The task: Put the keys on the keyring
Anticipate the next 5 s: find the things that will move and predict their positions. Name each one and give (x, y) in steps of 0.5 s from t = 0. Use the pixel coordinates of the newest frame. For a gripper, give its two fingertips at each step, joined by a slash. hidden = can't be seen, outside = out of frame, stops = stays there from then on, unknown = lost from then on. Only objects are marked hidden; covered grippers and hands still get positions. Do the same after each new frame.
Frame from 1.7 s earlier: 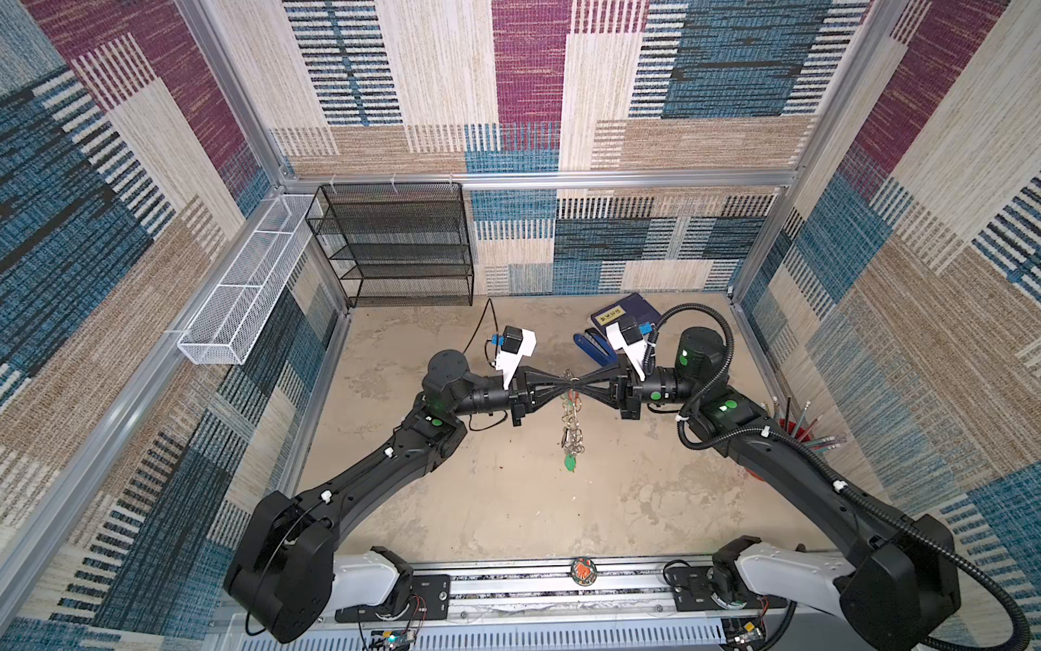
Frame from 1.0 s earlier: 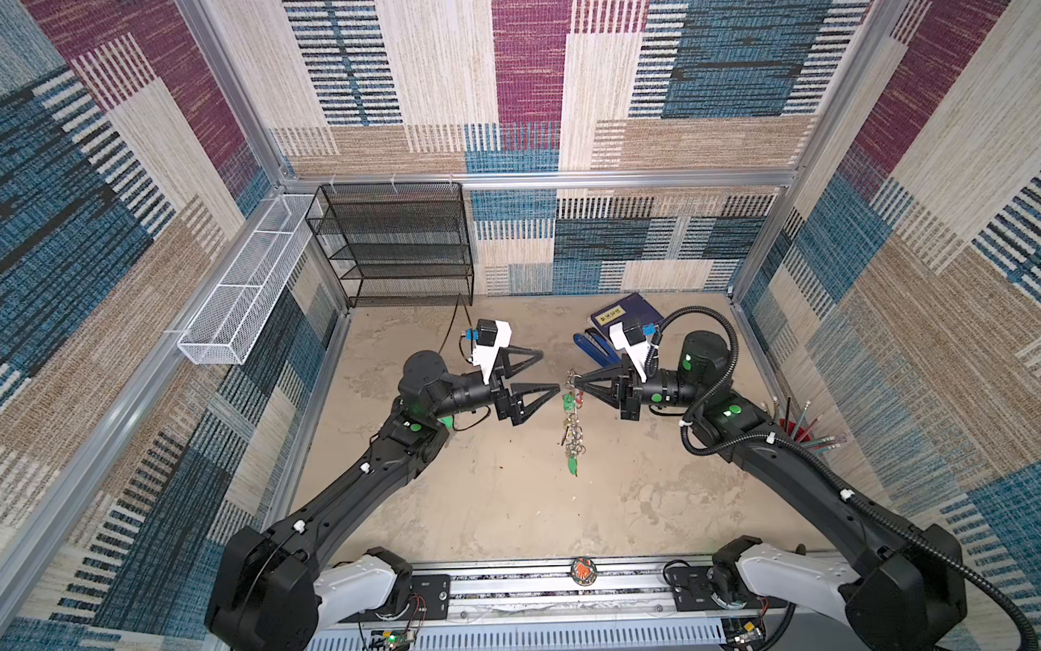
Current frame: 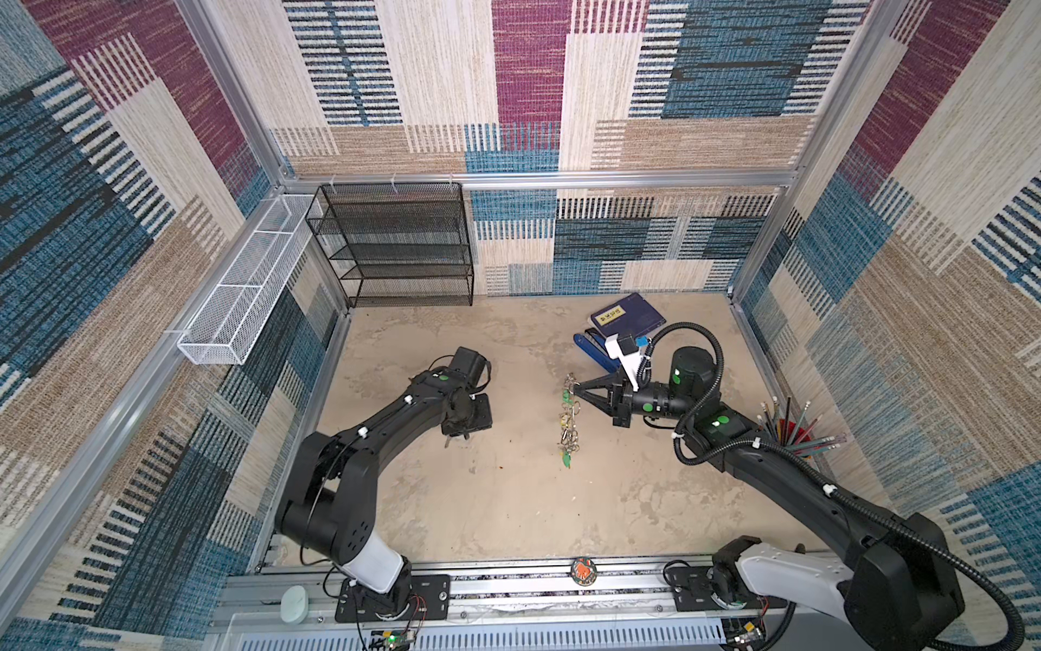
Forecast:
key with green tag: hidden hidden hidden hidden hidden (444, 446) (438, 450) (440, 448) (443, 448) (465, 436) (494, 425)
left gripper: (467, 438)/(447, 444) (471, 437)/(455, 442) (475, 436)/(464, 439) (471, 439)/(461, 441) (461, 443)/(452, 447) (451, 448)/(442, 452) (441, 452)/(433, 455) (438, 449)/(431, 452) (439, 446)/(432, 450) (466, 434)/(460, 435) (496, 425)/(490, 425)

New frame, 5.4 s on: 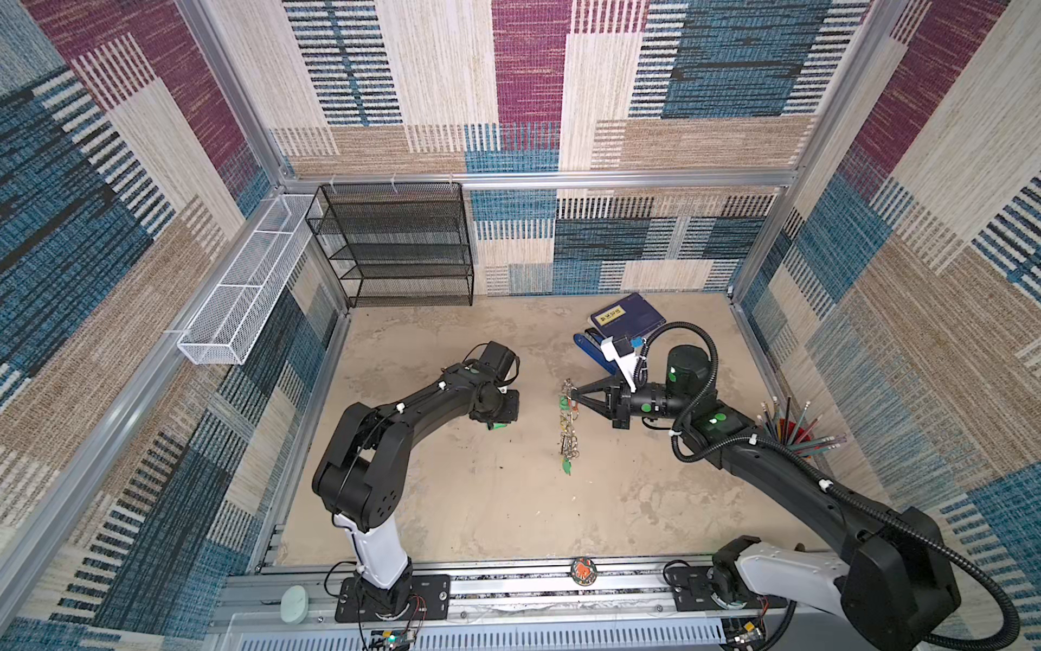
key with green tag: (498, 425) (494, 426) (494, 426) (494, 418) (532, 407) (545, 406) stops
left gripper: (496, 426)/(490, 428) (496, 433)/(491, 433) (498, 431)/(493, 431) (496, 423)/(493, 423) (529, 400)/(529, 404) (540, 398)/(540, 401) (547, 394)/(547, 398) stops

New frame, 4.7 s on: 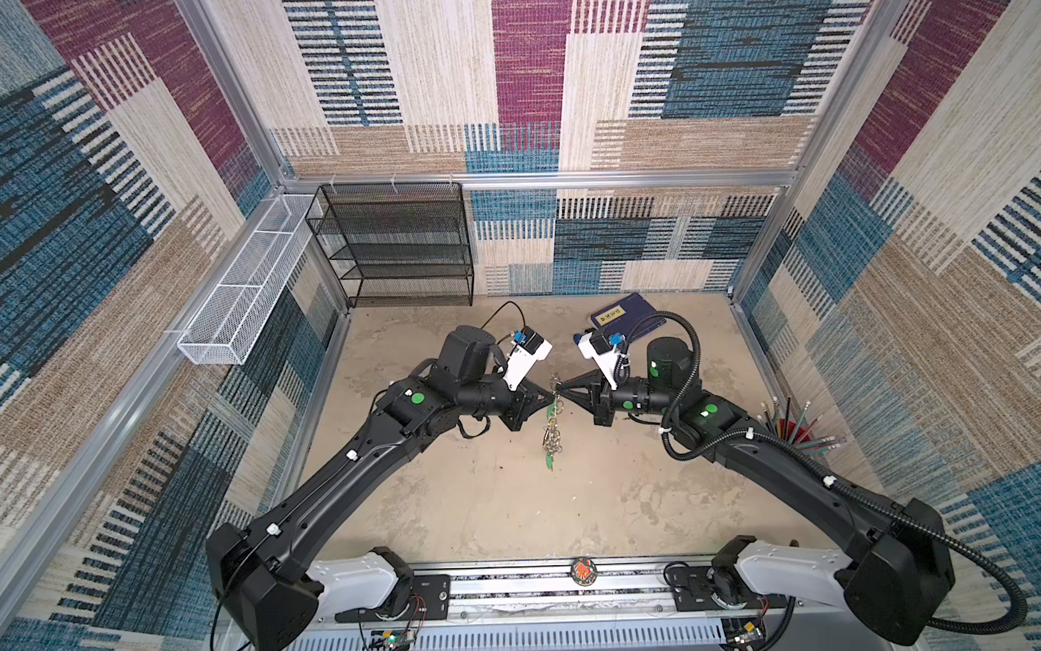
large metal keyring with keys: (551, 425) (553, 423) (552, 424) (551, 425) (552, 424) (556, 420) (559, 416) (567, 413) (582, 411) (597, 410) (592, 410)
key with green tag: (550, 407) (550, 395) (550, 401) (550, 402) (551, 404) (548, 423) (545, 443) (543, 459) (542, 471) (542, 483) (534, 469)
left gripper: (553, 394)/(553, 399) (547, 386)/(547, 391) (550, 389)/(550, 394) (548, 390)/(547, 395) (543, 393)/(542, 398) (544, 413)/(542, 418) (545, 434)/(542, 439) (547, 451)/(543, 456) (552, 464)/(546, 469) (556, 477)/(550, 482) (541, 461)/(535, 464)
right gripper: (556, 386)/(556, 391) (555, 386)/(555, 391) (553, 386)/(553, 391) (554, 386)/(554, 391) (556, 386)/(556, 391) (564, 380)/(564, 385) (571, 375)/(571, 379) (581, 371)/(581, 376) (595, 372)/(595, 377) (608, 373)/(608, 378) (606, 375)/(606, 379)

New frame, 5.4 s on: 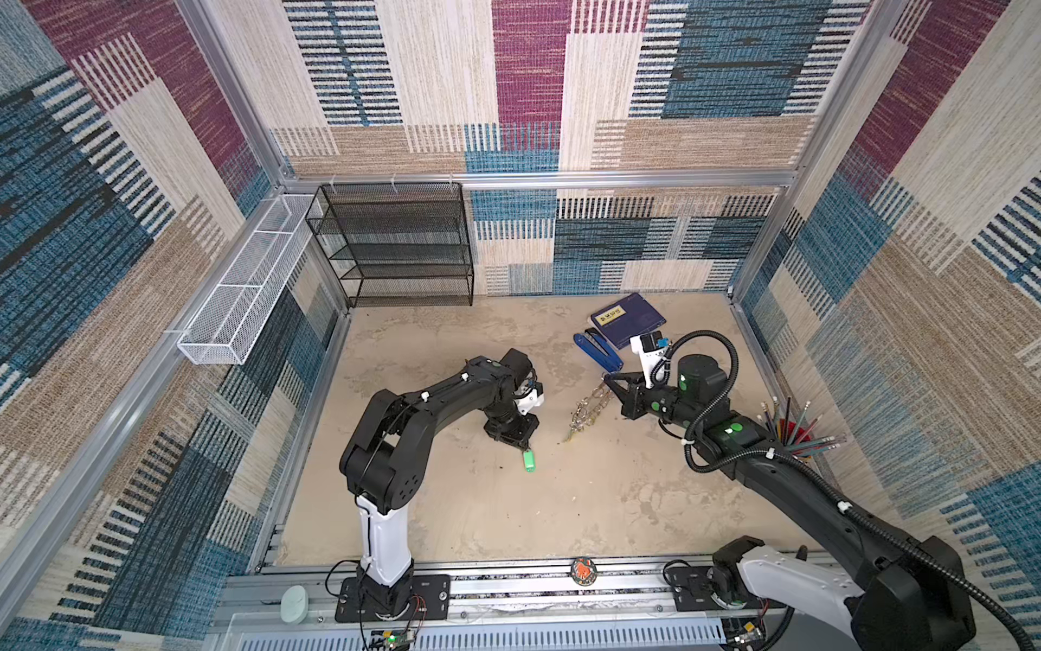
large metal keyring with keys: (587, 410) (592, 412) (590, 409) (587, 409) (590, 409) (593, 410) (590, 410) (590, 412) (593, 412) (586, 414) (568, 424)
key with green tag: (529, 457) (532, 444) (535, 443) (532, 439) (534, 439) (534, 439) (535, 439) (540, 439) (545, 435) (545, 430) (544, 422)
left gripper: (529, 448)/(524, 449) (543, 426)/(535, 430) (537, 435)/(530, 438) (532, 430)/(527, 433) (535, 433)/(530, 436) (536, 433)/(530, 436) (533, 435)/(528, 438) (537, 435)/(533, 438) (544, 432)/(538, 437) (545, 424)/(541, 429) (546, 411)/(545, 416)
right gripper: (603, 376)/(603, 381) (603, 376)/(603, 381) (602, 373)/(602, 378) (602, 373)/(602, 378) (602, 374)/(602, 379) (605, 374)/(605, 379) (605, 374)/(605, 379) (605, 374)/(605, 379) (606, 375)/(606, 380) (595, 378)/(595, 383) (574, 385)/(574, 390)

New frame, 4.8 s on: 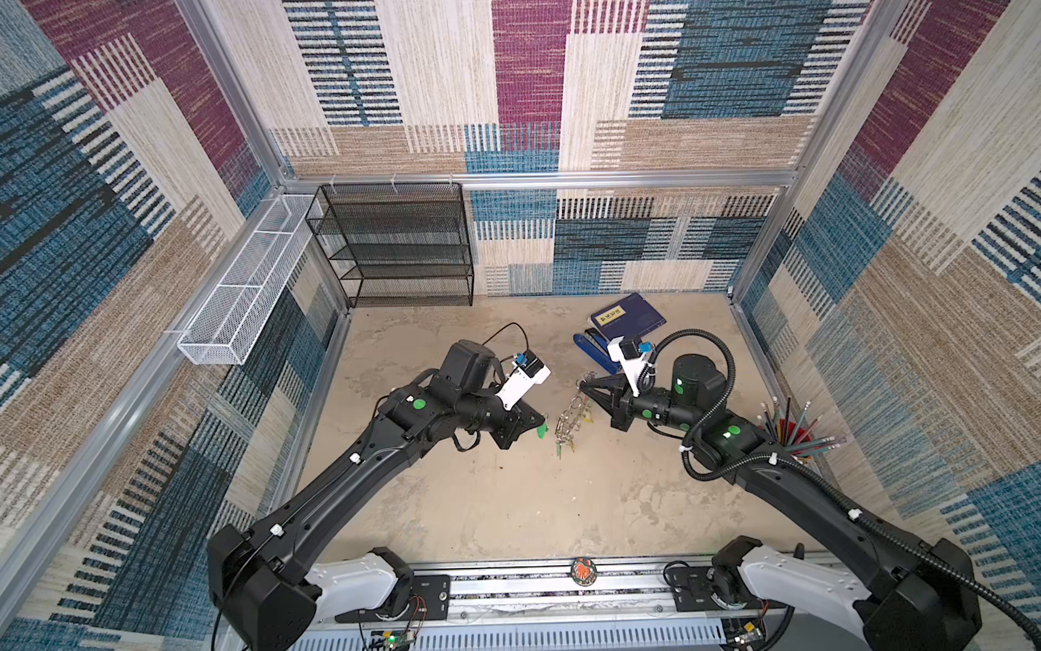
key with green tag: (542, 428) (548, 413) stops
left gripper: (545, 417)/(543, 422) (548, 402)/(547, 407) stops
right gripper: (579, 382)/(579, 387) (566, 389)/(566, 394) stops

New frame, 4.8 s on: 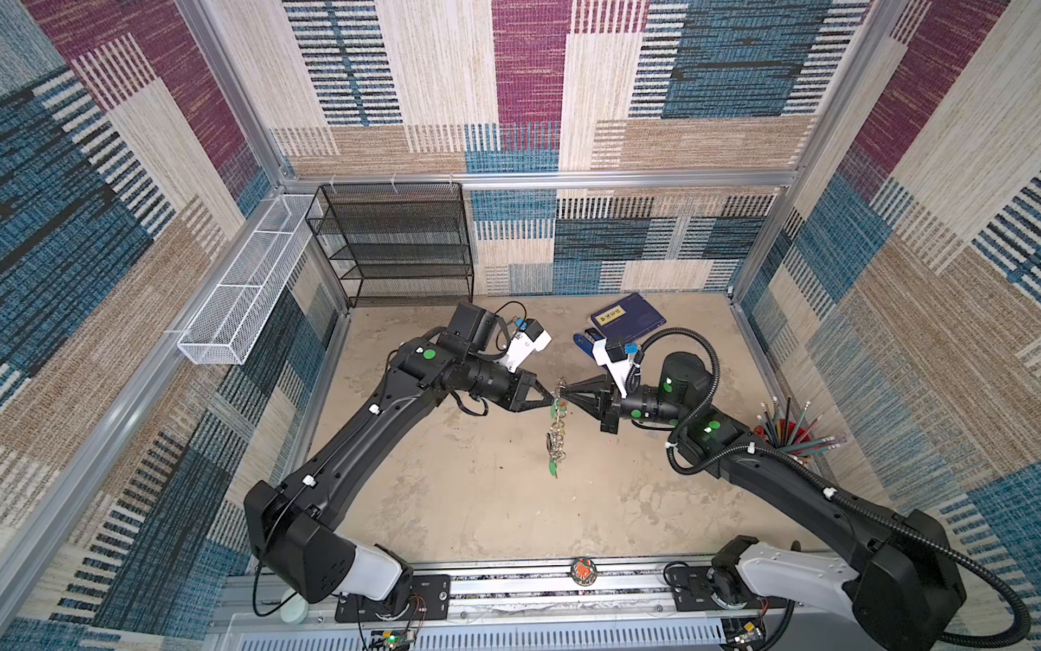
key with green tag: (555, 410) (555, 410) (554, 403) (553, 398) (553, 400) (553, 403) (553, 402) (554, 398) (550, 397) (543, 396) (541, 395)
left gripper: (553, 399)/(553, 404) (553, 400)/(553, 405) (549, 399)/(548, 403) (547, 396)/(545, 401) (549, 390)/(548, 395) (551, 383)/(550, 390) stops
right gripper: (560, 389)/(560, 394) (560, 387)/(560, 392) (558, 380)/(558, 385) (556, 375)/(556, 379) (557, 376)/(557, 381) (558, 377)/(558, 382) (558, 378)/(558, 382) (558, 377)/(558, 381) (558, 375)/(558, 380) (563, 367)/(562, 377) (572, 357)/(569, 375)

